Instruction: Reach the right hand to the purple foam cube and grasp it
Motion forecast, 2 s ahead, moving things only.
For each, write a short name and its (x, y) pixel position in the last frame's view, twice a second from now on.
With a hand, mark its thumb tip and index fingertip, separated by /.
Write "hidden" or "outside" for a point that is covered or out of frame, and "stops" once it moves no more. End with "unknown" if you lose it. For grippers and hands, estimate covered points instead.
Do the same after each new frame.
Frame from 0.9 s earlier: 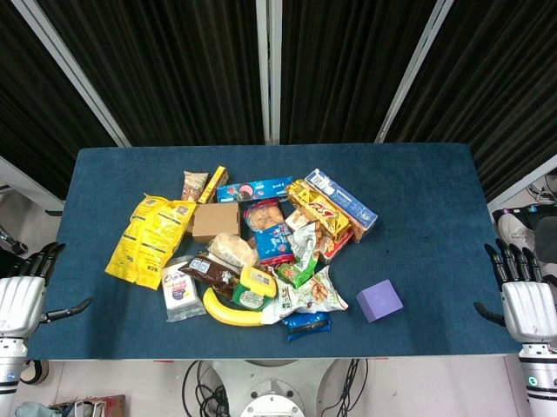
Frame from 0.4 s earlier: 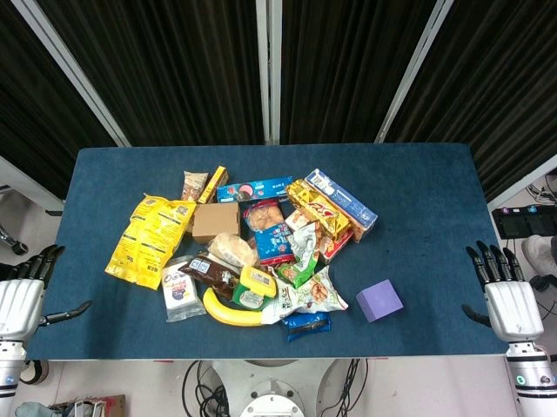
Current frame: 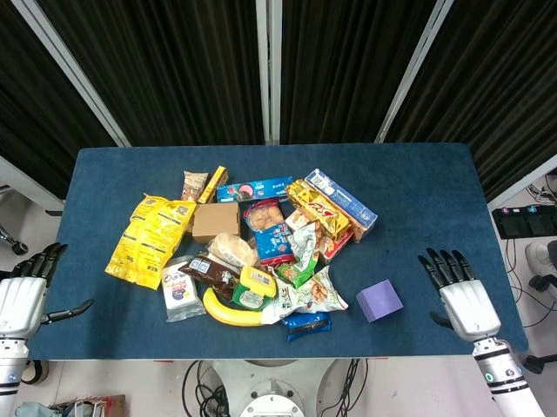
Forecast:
purple foam cube: (379, 301) (379, 301) (381, 301) (361, 279) (312, 264)
right robot hand: (431, 314)/(419, 256) (389, 319)/(369, 269) (379, 321)/(363, 284) (366, 300)/(348, 261) (320, 284)/(299, 248)

